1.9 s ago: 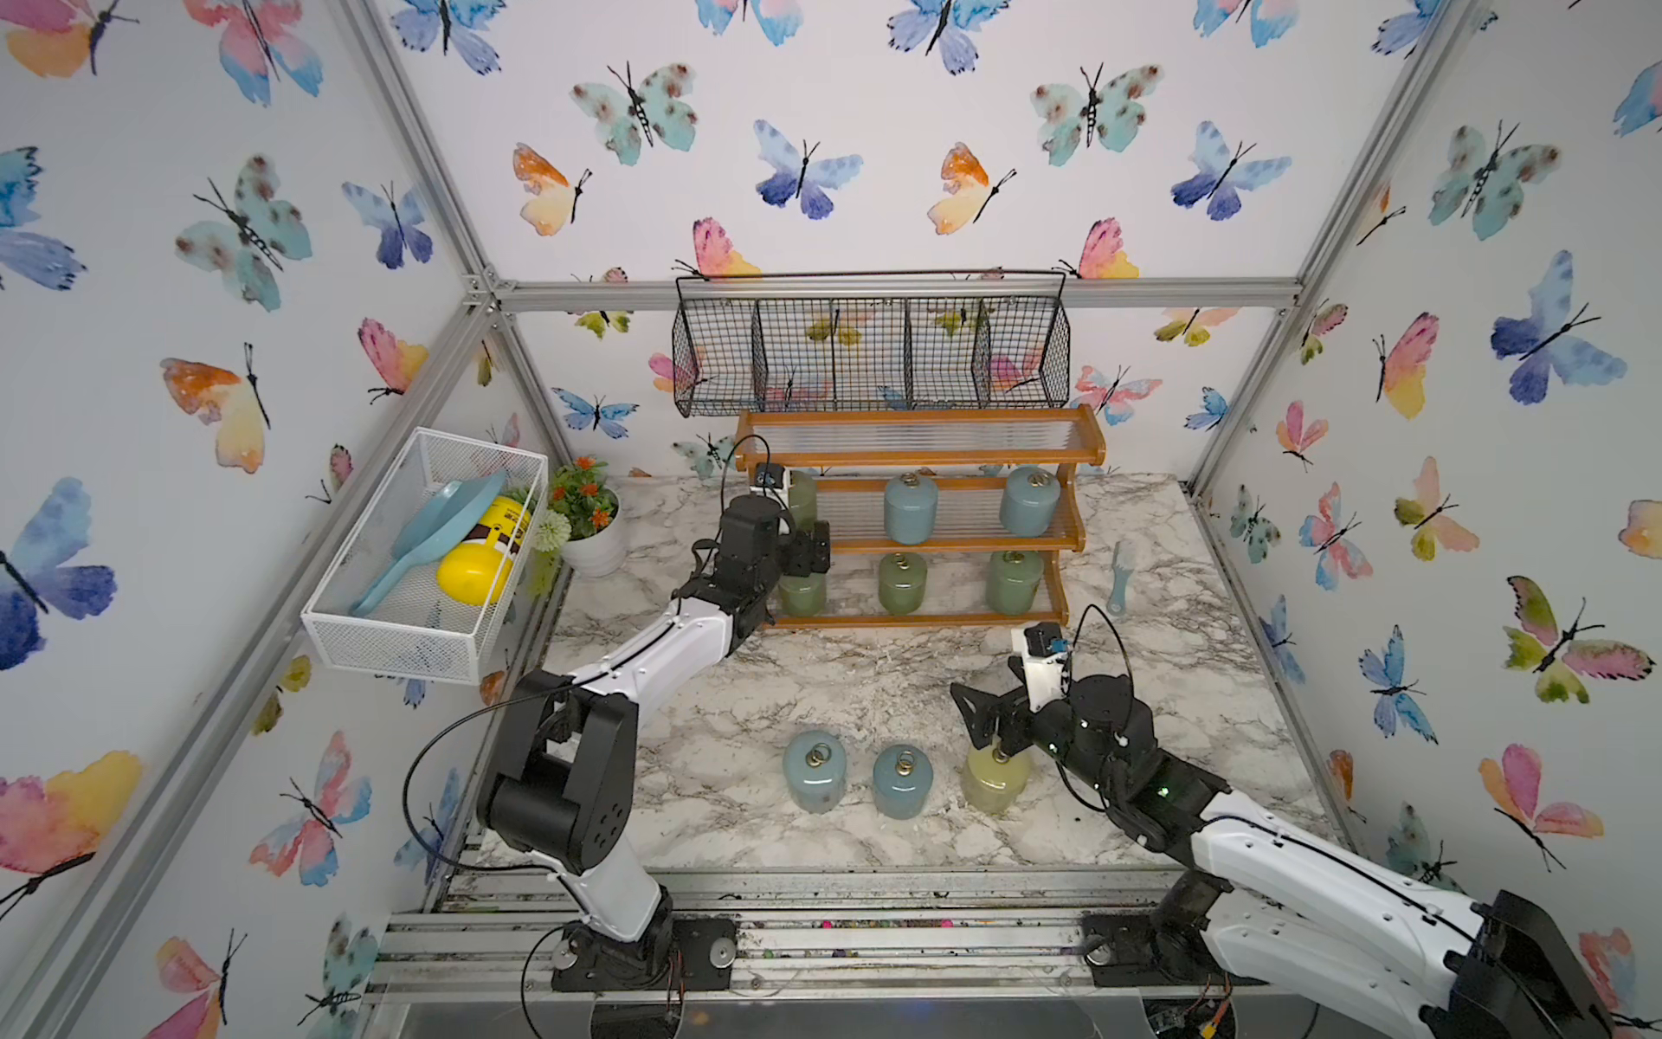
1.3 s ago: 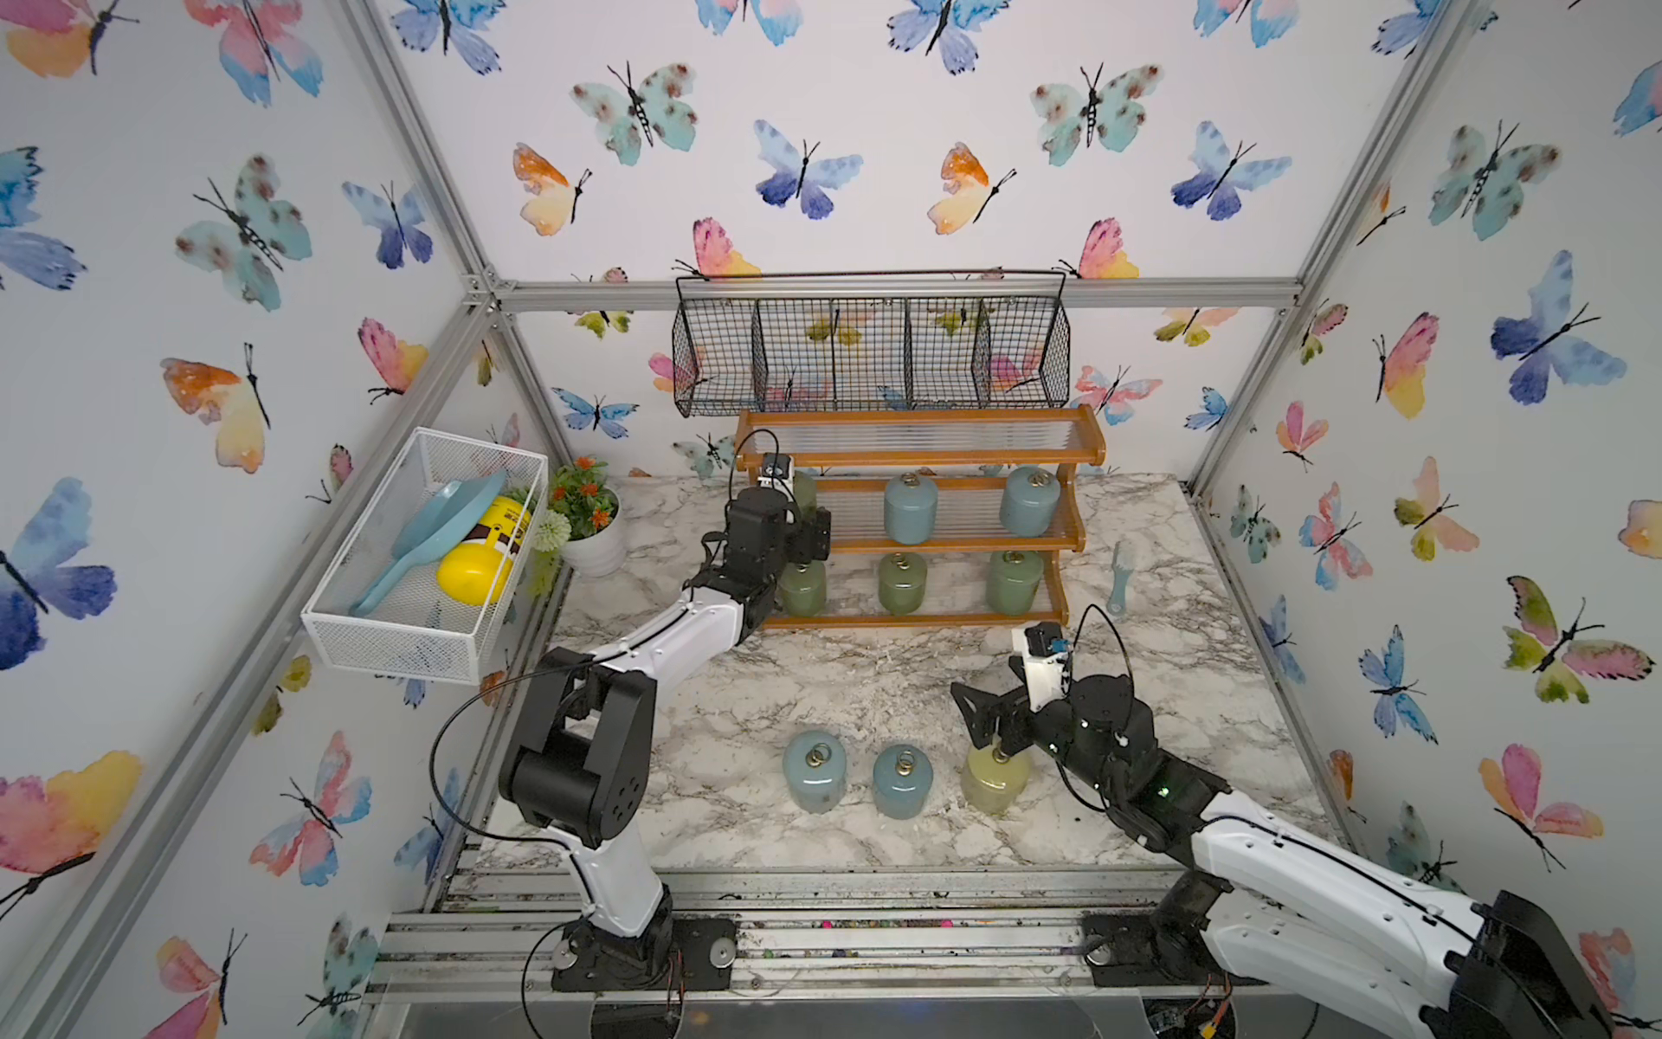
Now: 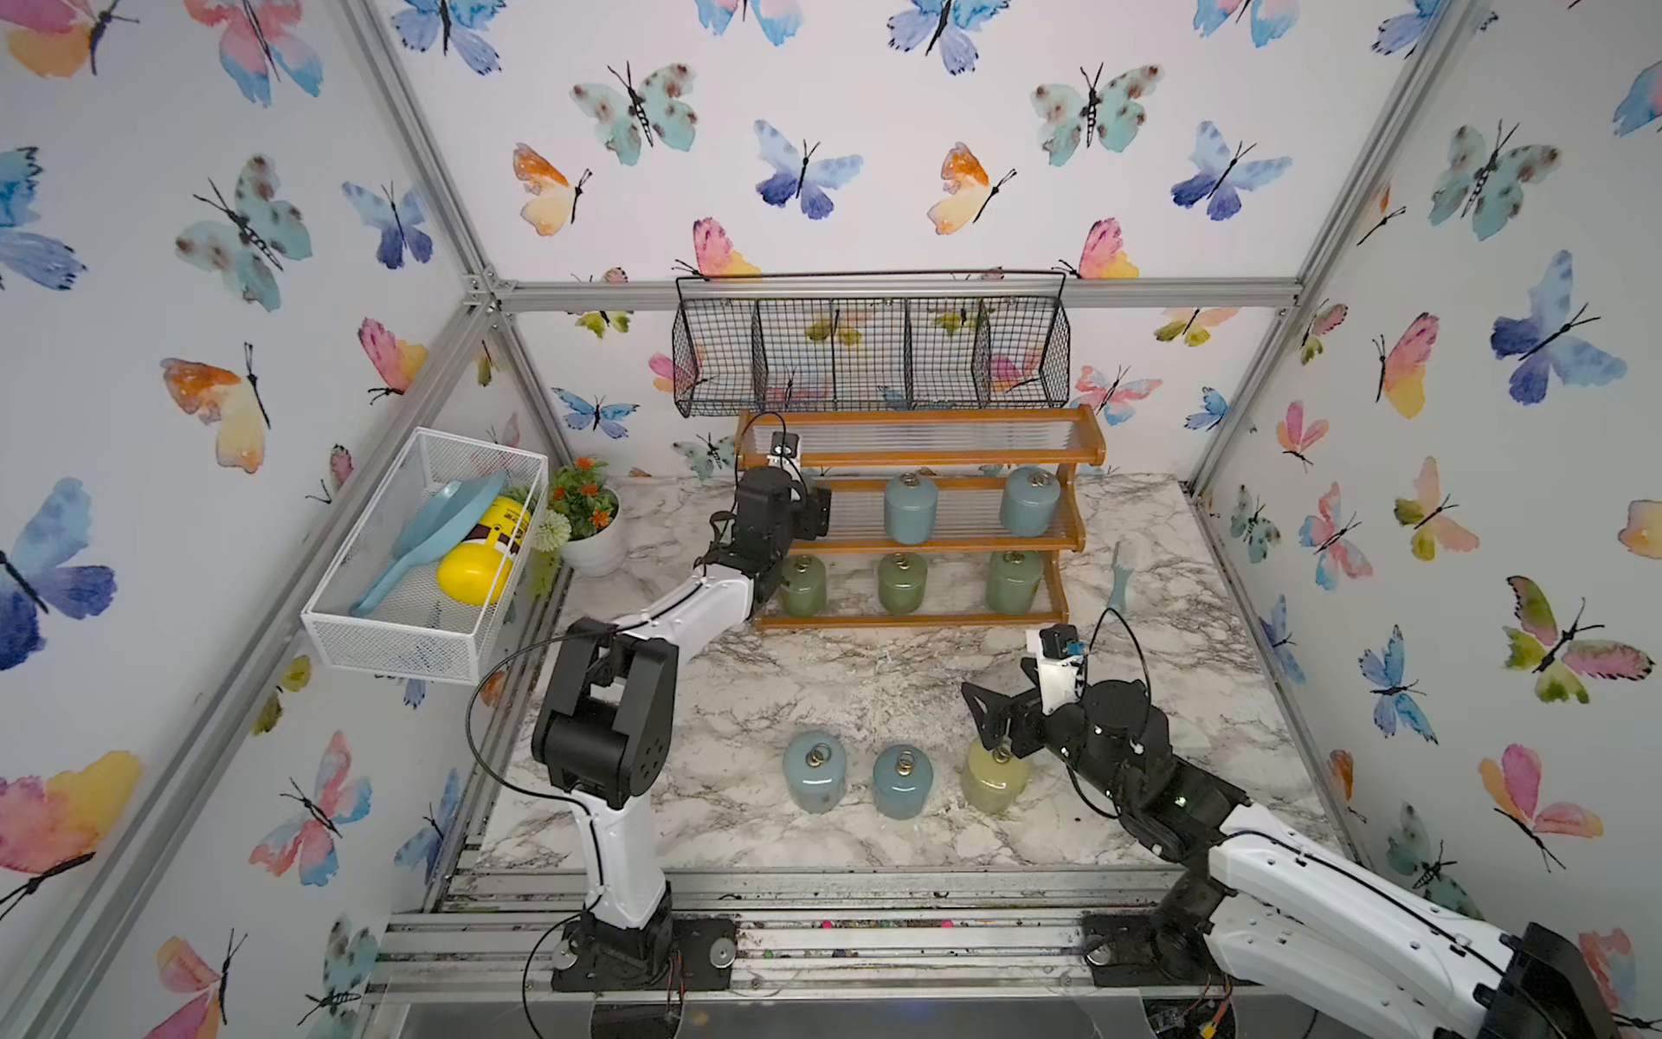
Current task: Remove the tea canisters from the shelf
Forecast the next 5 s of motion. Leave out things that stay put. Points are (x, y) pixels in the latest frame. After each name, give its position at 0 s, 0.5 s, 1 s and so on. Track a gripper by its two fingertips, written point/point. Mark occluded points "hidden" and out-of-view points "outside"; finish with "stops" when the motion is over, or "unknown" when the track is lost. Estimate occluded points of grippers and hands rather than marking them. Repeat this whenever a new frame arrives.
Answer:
olive green tea canister: (792, 504) (788, 504) (783, 521) (771, 554) hidden hidden hidden hidden hidden hidden hidden
robot's left gripper: (767, 478)/(819, 486) (772, 479)/(822, 489) (770, 495)/(820, 507) (758, 521)/(810, 533) (728, 592)/(782, 600) (708, 674)/(761, 674) (722, 709)/(776, 708) (717, 724)/(771, 719) (713, 728)/(773, 723) (711, 730)/(774, 724) (712, 717)/(777, 711)

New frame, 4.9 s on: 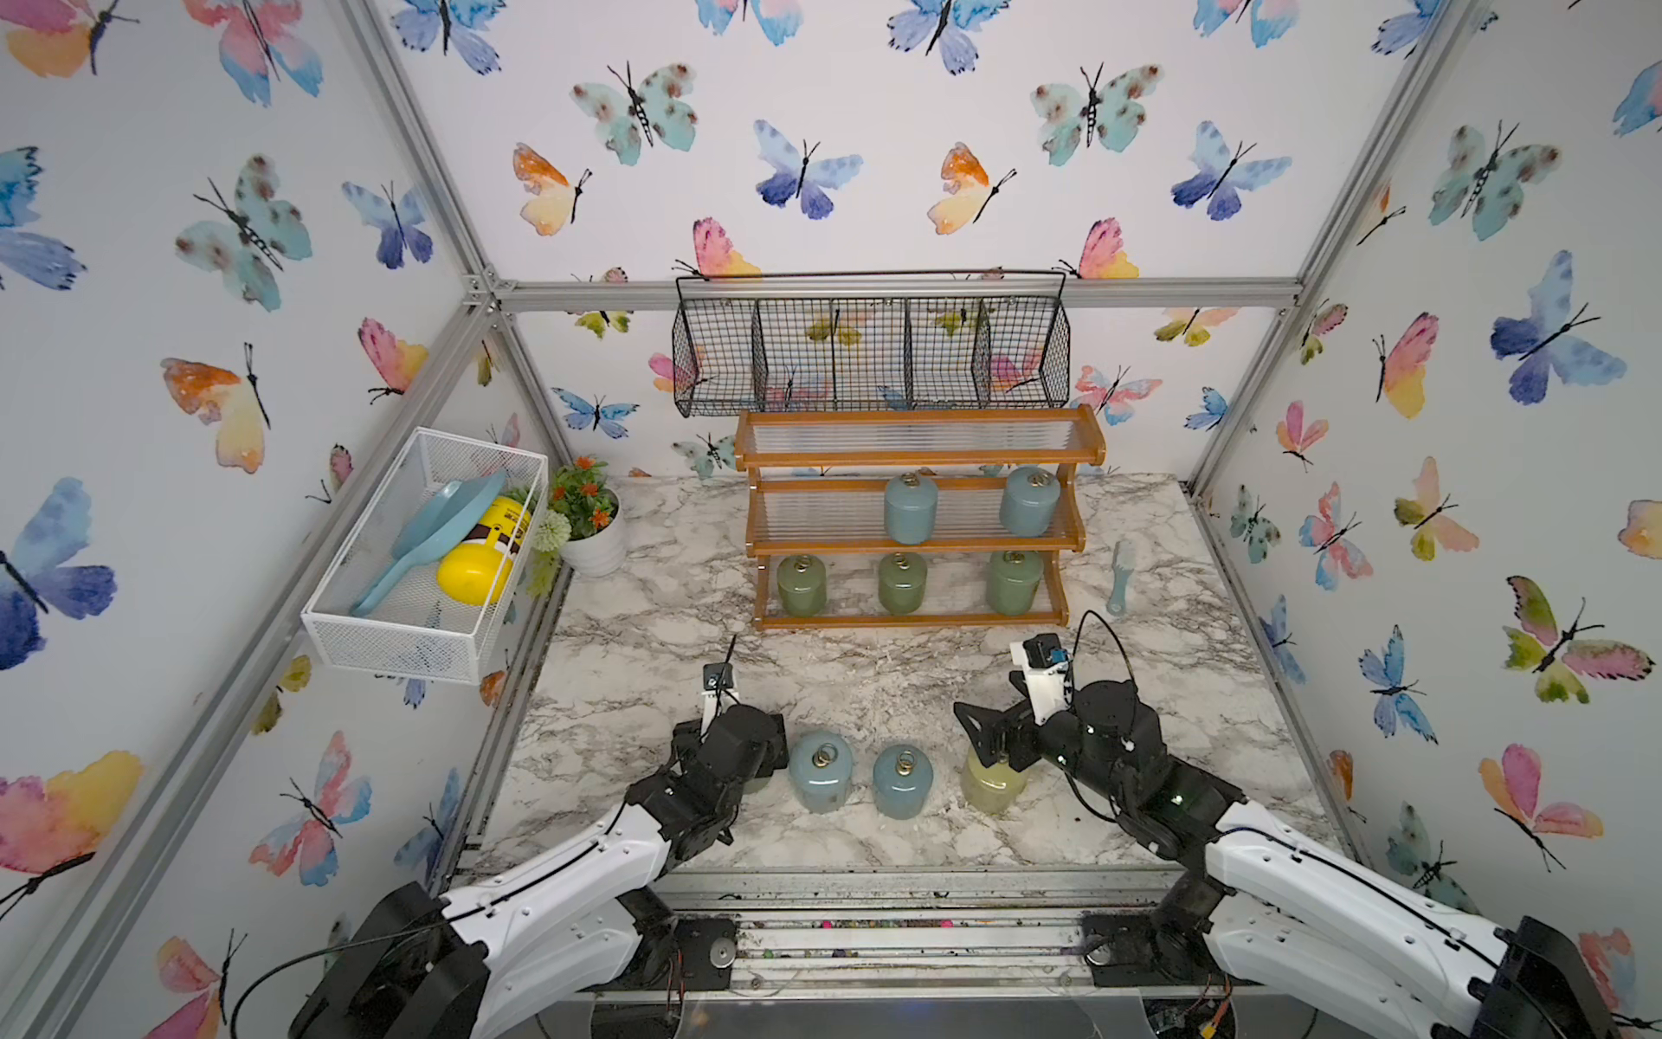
robot's left gripper: (710, 723)/(775, 717) (719, 695)/(781, 689) (736, 689)/(786, 690) (746, 714)/(781, 715) (738, 727)/(774, 725) (730, 669)/(791, 668) stops
robot's right gripper: (957, 705)/(1010, 676) (957, 706)/(1010, 677) (957, 706)/(1010, 676) (957, 706)/(1010, 676) (956, 708)/(1008, 677) (946, 648)/(1002, 617) (913, 558)/(971, 532) (890, 517)/(949, 493) (888, 500)/(946, 478) (881, 488)/(938, 465) (878, 484)/(931, 462)

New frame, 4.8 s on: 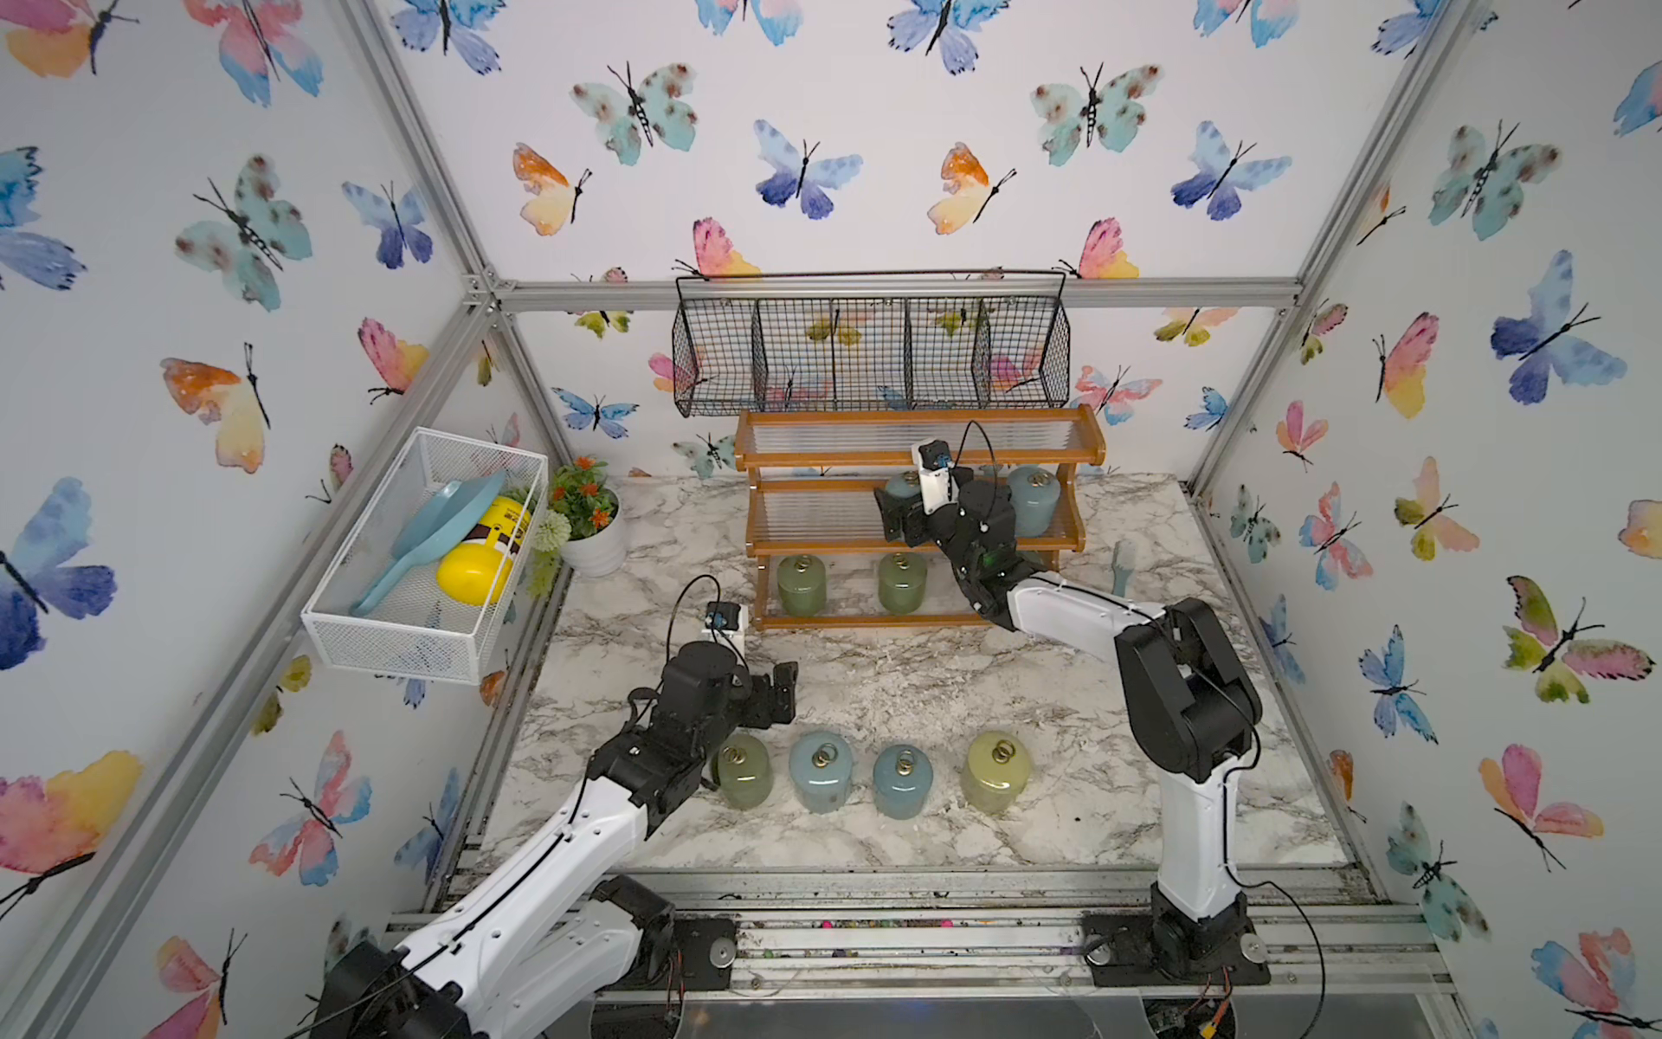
blue tea canister: (909, 507) (914, 507) (927, 512) (966, 557) (1021, 639) (1052, 693) (1067, 727) (1065, 735) stops
robot's right gripper: (877, 484)/(932, 461) (883, 482)/(928, 463) (890, 491)/(934, 470) (923, 528)/(969, 505) (988, 618)/(1038, 604) (1025, 670)/(1077, 666) (1040, 694)/(1092, 700) stops

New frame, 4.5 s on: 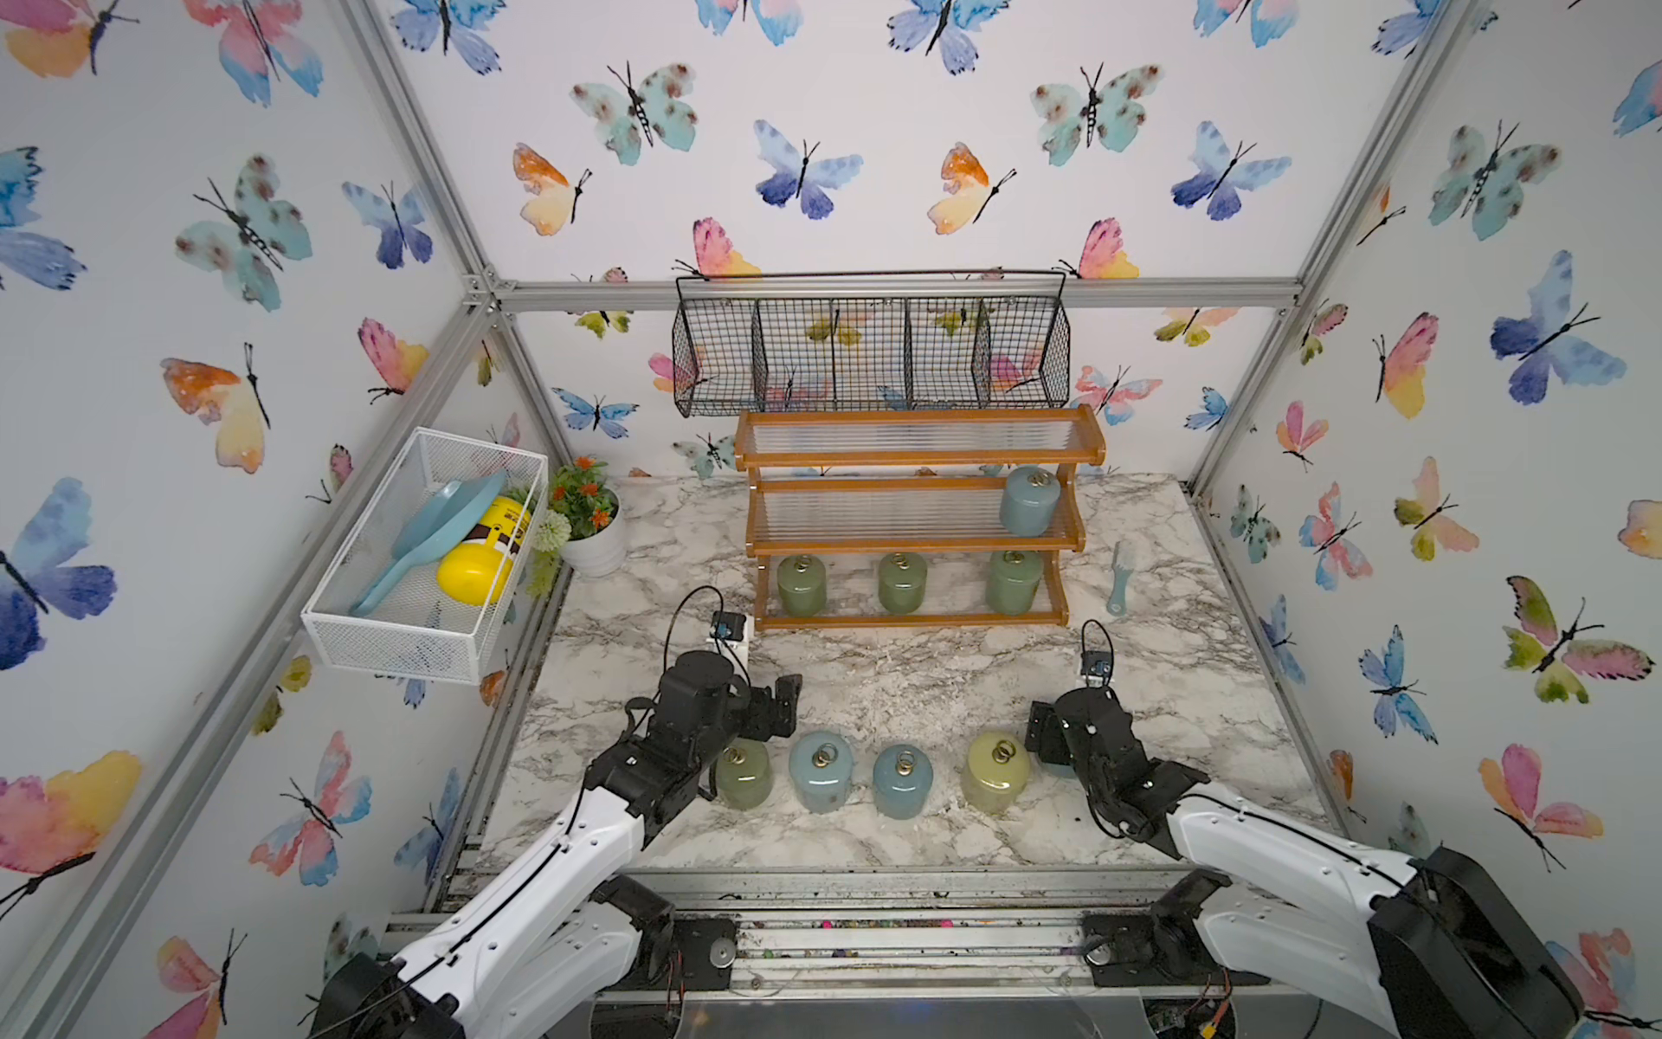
robot's right gripper: (1034, 701)/(1090, 709) (1032, 704)/(1089, 712) (1033, 708)/(1091, 717) (1033, 702)/(1092, 712) (1033, 687)/(1087, 695) (1044, 704)/(1087, 708) (1047, 716)/(1080, 720) (1046, 717)/(1080, 724) (1038, 705)/(1087, 715) (1034, 575)/(1103, 577) (1021, 522)/(1083, 514)

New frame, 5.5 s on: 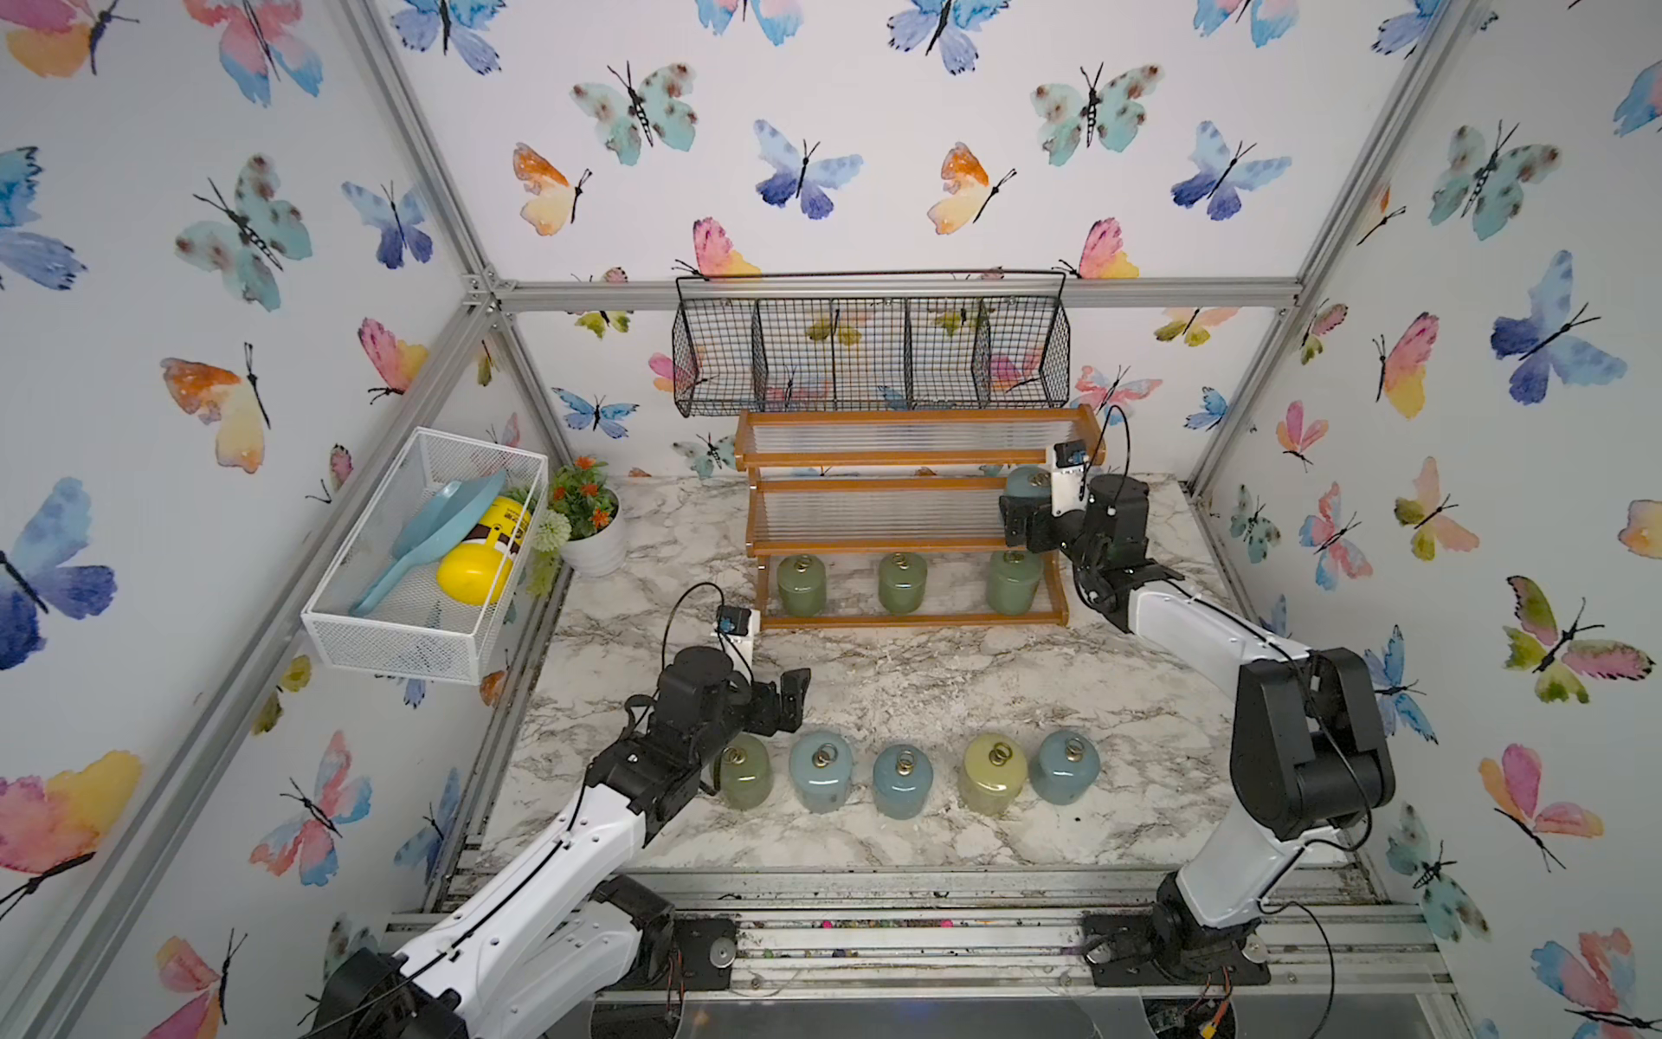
blue tea canister: (1028, 501) (1028, 501) (1028, 499) (1021, 516) (979, 550) (923, 609) (901, 666) (894, 685) stops
robot's right gripper: (1003, 494)/(1062, 483) (996, 479)/(1052, 468) (997, 479)/(1042, 468) (989, 500)/(1032, 485) (946, 534)/(984, 512) (885, 611)/(918, 583) (865, 664)/(895, 634) (862, 684)/(890, 654) stops

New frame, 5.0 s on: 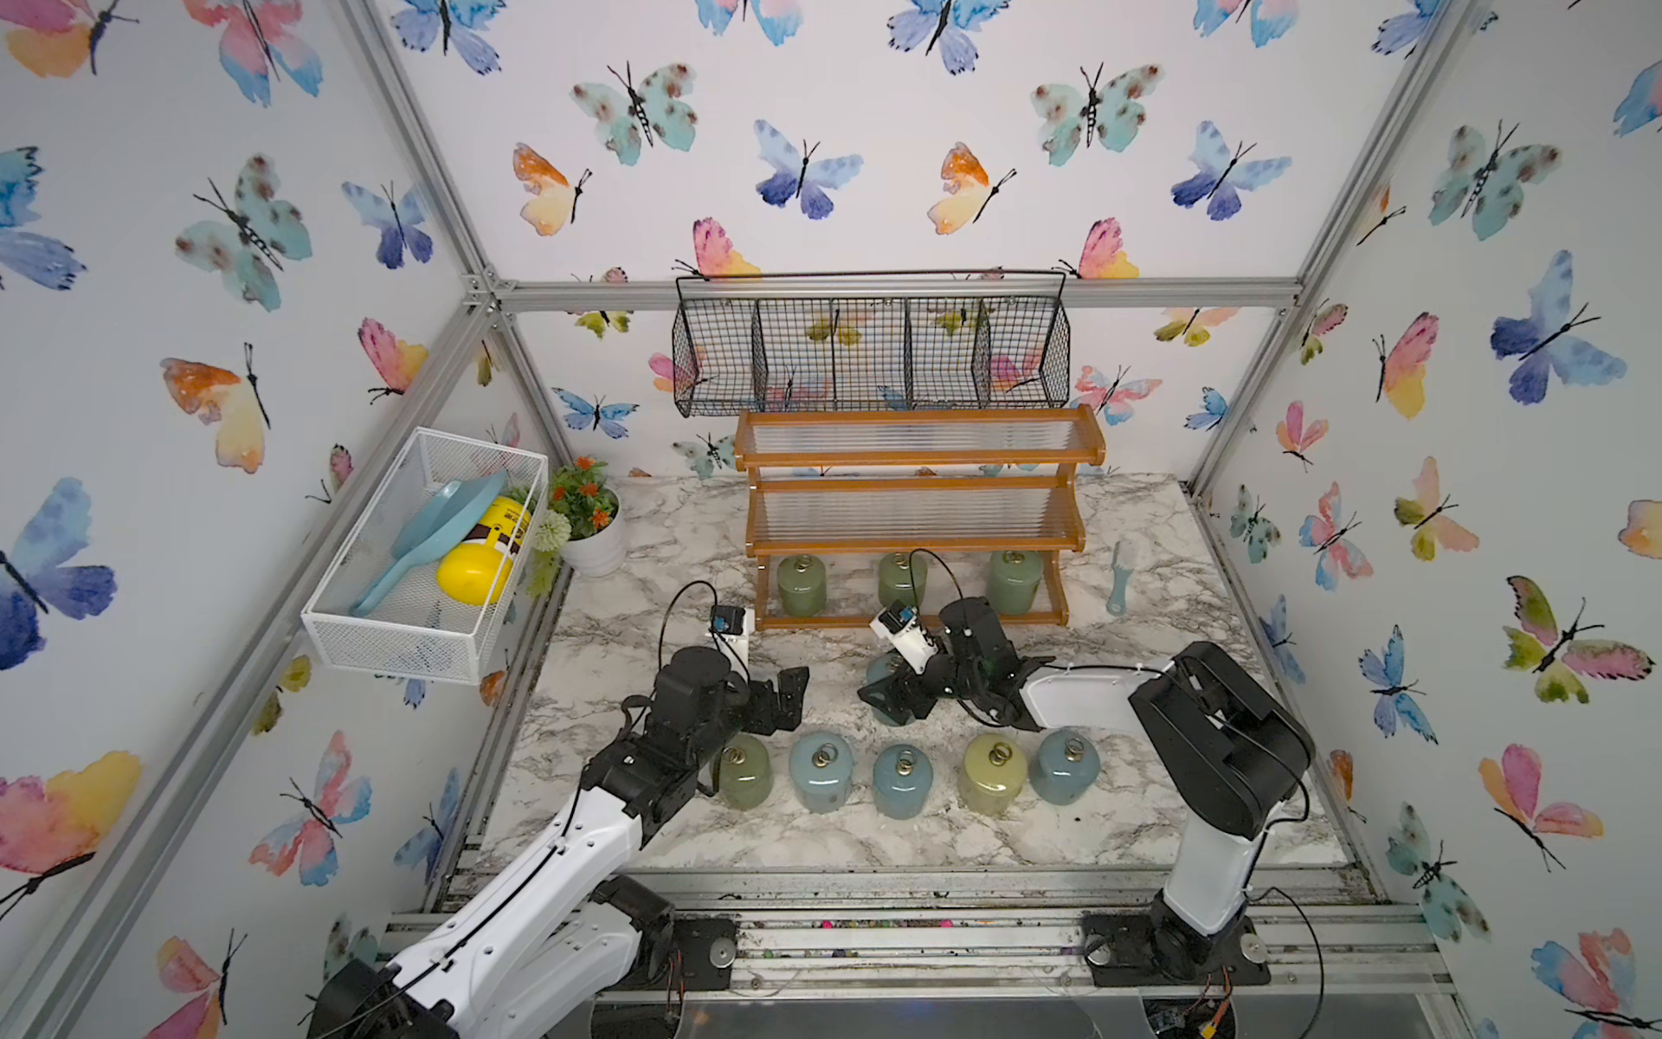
robot's left gripper: (742, 663)/(806, 672) (741, 664)/(806, 673) (741, 664)/(806, 673) (740, 666)/(805, 675) (740, 667)/(806, 676) (758, 636)/(823, 644) (772, 607)/(834, 615) (765, 602)/(826, 609) (768, 583)/(828, 589) (774, 576)/(831, 582) (783, 574)/(830, 581)
robot's right gripper: (859, 690)/(884, 656) (861, 694)/(888, 658) (863, 702)/(892, 664) (863, 703)/(894, 663) (865, 690)/(898, 646) (885, 645)/(929, 605) (924, 620)/(975, 589) (928, 626)/(980, 596) stops

